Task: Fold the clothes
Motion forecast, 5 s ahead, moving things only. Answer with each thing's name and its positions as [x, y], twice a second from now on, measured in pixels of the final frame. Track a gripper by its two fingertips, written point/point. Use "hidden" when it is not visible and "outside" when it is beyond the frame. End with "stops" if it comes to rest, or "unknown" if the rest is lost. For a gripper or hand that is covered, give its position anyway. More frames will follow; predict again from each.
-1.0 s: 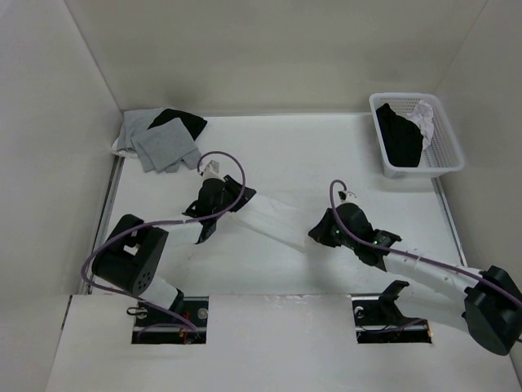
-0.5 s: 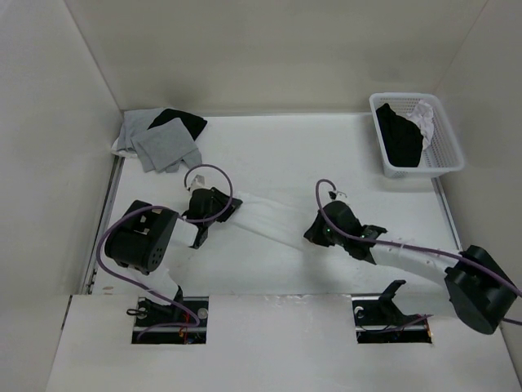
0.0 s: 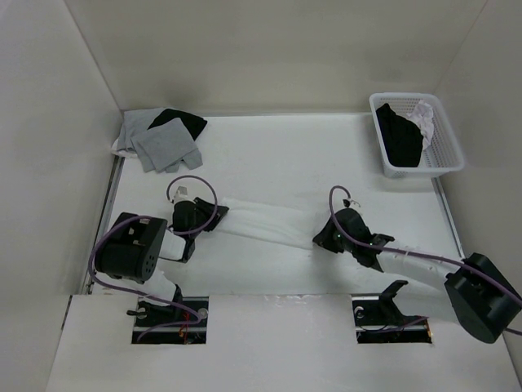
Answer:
white garment: [268, 223] [268, 223] [270, 225] [269, 222] [266, 220] [265, 220] [264, 218] [263, 217] stops
robot's left gripper: [225, 210]/[227, 207] [228, 196]/[231, 194] [234, 201]/[237, 198] [247, 201]/[250, 199] [227, 195]/[231, 192] [233, 201]/[237, 199] [248, 214]/[250, 212] [239, 218]/[241, 216] [236, 221]/[238, 219] [227, 211]/[231, 209] [203, 213]/[214, 206]
robot's right gripper: [314, 239]/[316, 239] [312, 227]/[319, 231] [314, 228]/[314, 228] [315, 213]/[315, 213] [262, 200]/[263, 200] [253, 212]/[254, 212] [253, 206]/[253, 206] [250, 203]/[250, 203] [246, 194]/[246, 194] [246, 178]/[249, 180] [310, 166]/[319, 171]

